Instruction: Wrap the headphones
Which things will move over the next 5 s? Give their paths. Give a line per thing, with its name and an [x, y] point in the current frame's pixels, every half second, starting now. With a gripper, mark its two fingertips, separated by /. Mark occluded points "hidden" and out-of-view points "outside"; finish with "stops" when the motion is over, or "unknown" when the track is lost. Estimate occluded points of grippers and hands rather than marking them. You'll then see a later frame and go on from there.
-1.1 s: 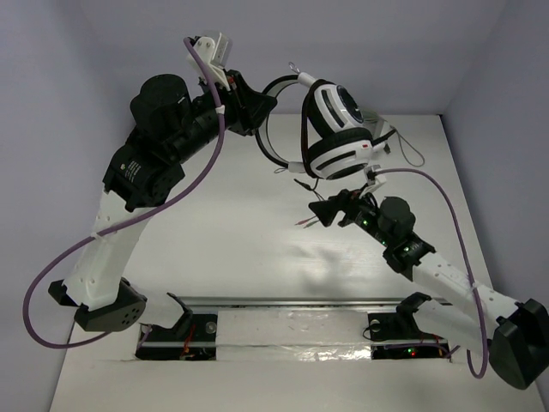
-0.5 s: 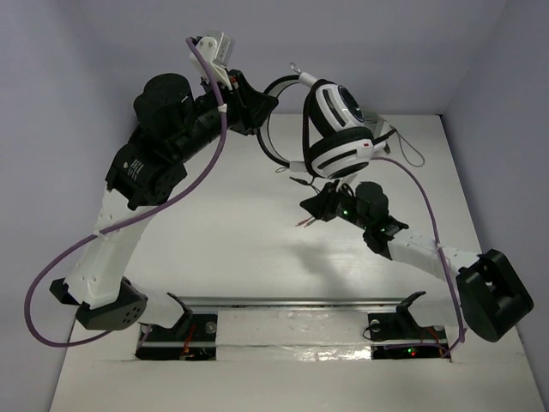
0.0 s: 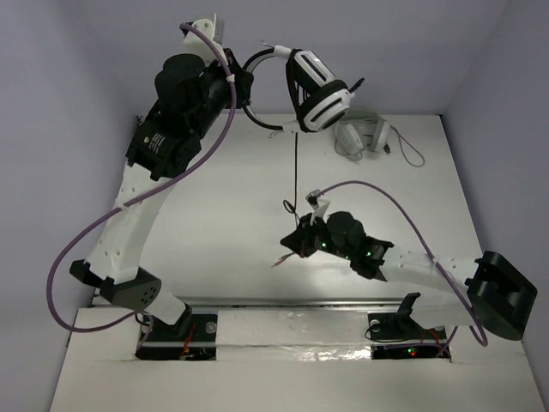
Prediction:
black and white headphones with cable: [298, 90] [259, 100] [259, 161] [282, 205] [285, 220] [290, 209] [297, 190] [306, 191] [317, 210] [311, 218] [304, 204]
robot's left gripper: [246, 74]/[251, 73] [211, 98]/[216, 97] [217, 151]/[221, 151] [245, 184]/[249, 186] [256, 199]/[260, 201] [257, 177]/[260, 179] [264, 157]/[268, 158] [274, 168]/[278, 169] [285, 183]/[289, 184] [274, 203]/[278, 204] [263, 180]/[279, 181]
robot's right gripper: [280, 240]/[280, 240] [288, 265]/[288, 265] [316, 217]/[316, 217] [335, 165]/[335, 165] [325, 151]/[325, 151] [318, 182]/[318, 182] [309, 201]/[316, 200] [338, 212]/[350, 212] [389, 205]/[391, 205] [386, 198]/[390, 200] [369, 196]/[385, 202]

